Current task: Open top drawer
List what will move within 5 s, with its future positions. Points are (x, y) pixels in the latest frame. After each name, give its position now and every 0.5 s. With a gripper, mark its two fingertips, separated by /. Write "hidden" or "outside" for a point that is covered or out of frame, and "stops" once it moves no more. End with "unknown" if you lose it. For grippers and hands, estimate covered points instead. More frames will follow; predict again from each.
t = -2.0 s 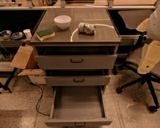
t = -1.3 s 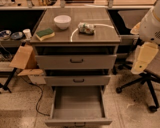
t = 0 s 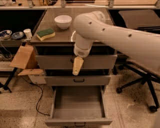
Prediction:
robot gripper with yellow fingers: (75, 74)/(79, 46) (69, 74)/(73, 47) (64, 74)/(69, 48) (61, 73)/(67, 49) (59, 73)/(66, 50) (58, 72)/(66, 51) (56, 71)/(66, 52) (56, 70)/(66, 52) (56, 70)/(67, 52) stops

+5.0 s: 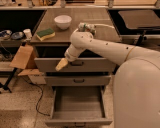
grey drawer with black handle: (76, 60) (76, 60) (76, 61) (76, 61) (76, 61) (76, 62) (75, 63) (76, 65) (76, 67) (75, 68) (76, 70)
robot gripper with yellow fingers: (57, 70)/(68, 52) (57, 70)/(69, 52) (58, 70)/(69, 52) (58, 70)/(70, 52) (58, 70)/(70, 52) (59, 70)/(71, 52) (62, 71)/(74, 54) (71, 71)/(85, 57) (76, 73)/(92, 59) (77, 74)/(93, 60) (83, 77)/(99, 63)

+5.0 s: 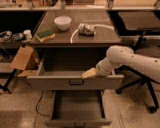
grey drawer with black handle: (76, 70) (75, 71) (76, 72) (76, 73) stops
robot gripper with yellow fingers: (83, 77)/(99, 63) (87, 81)/(103, 65) (90, 85)/(107, 66) (91, 86)/(107, 66) (92, 87)/(106, 66) (91, 86)/(106, 66) (90, 83)/(105, 64) (91, 80)/(104, 63) (95, 77)/(106, 63) (98, 77)/(109, 65) (99, 80)/(111, 68)

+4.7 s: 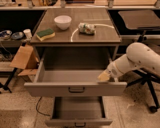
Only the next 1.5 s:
grey drawer with black handle: (76, 73) (76, 74) (76, 75) (76, 77)
robot gripper with yellow fingers: (98, 79)/(110, 67) (100, 80)/(112, 69) (102, 81)/(115, 72) (103, 91)/(118, 75)

